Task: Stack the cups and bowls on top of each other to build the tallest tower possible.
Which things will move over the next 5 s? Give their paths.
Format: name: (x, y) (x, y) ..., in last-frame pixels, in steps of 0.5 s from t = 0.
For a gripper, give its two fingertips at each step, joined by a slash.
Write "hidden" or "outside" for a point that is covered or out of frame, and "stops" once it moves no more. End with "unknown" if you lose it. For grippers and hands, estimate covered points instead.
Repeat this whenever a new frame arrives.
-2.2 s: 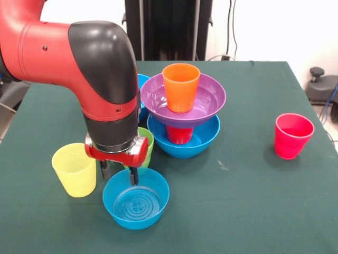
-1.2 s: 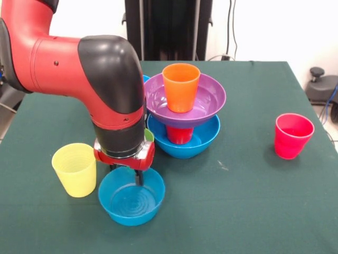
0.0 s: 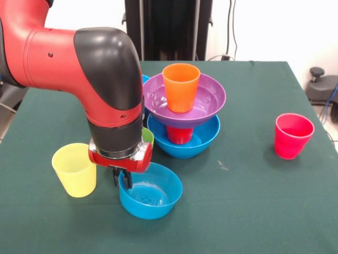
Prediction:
translucent blue bowl: (151, 190) (152, 187) (154, 181) (151, 178) (145, 167) (142, 148) (146, 121) (157, 101) (174, 92) (183, 75) (170, 59)
gripper: (125, 188)/(125, 188) (126, 186)/(126, 186) (129, 178)/(129, 178) (126, 176)/(126, 176) (119, 167)/(119, 167) (111, 149)/(111, 149) (113, 116)/(113, 116) (121, 99)/(121, 99) (141, 95)/(141, 95) (158, 78)/(158, 78) (139, 57)/(139, 57)

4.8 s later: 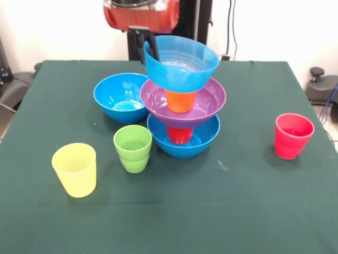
translucent blue bowl: (181, 63) (158, 55) (171, 47) (179, 43) (181, 47) (182, 52) (186, 53) (189, 53) (189, 53) (189, 55) (191, 59)
gripper: (153, 66)/(153, 66) (133, 56)/(133, 56) (146, 48)/(146, 48) (156, 43)/(156, 43) (157, 47)/(157, 47) (157, 54)/(157, 54) (163, 54)/(163, 54) (163, 54)/(163, 54) (163, 54)/(163, 54) (164, 55)/(164, 55) (167, 61)/(167, 61)

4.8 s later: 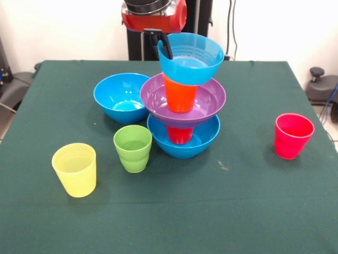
translucent blue bowl: (191, 58) (191, 61) (191, 61) (185, 60) (177, 60) (178, 64) (180, 67) (181, 67) (182, 66) (182, 63) (182, 61)
gripper: (166, 60)/(166, 60) (167, 62)/(167, 62) (166, 62)/(166, 62) (161, 61)/(161, 61) (155, 61)/(155, 61) (154, 64)/(154, 64) (157, 68)/(157, 68) (159, 68)/(159, 68) (159, 67)/(159, 67) (160, 64)/(160, 64) (159, 61)/(159, 61)

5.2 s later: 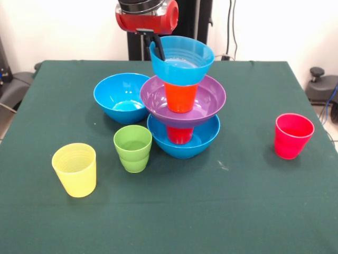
gripper: (159, 61)/(159, 61) (160, 61)/(160, 61) (164, 60)/(164, 60) (164, 62)/(164, 62) (164, 62)/(164, 62) (168, 62)/(160, 62) (173, 63)/(155, 61) (172, 57)/(153, 55) (181, 17)/(161, 15) (148, 20)/(125, 17) (107, 30)/(84, 26)

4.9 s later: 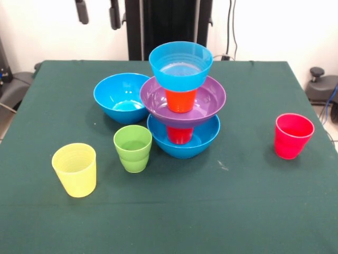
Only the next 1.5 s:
gripper: (114, 28)/(91, 24) (106, 32)/(83, 28) (114, 40)/(92, 36) (122, 60)/(100, 56)

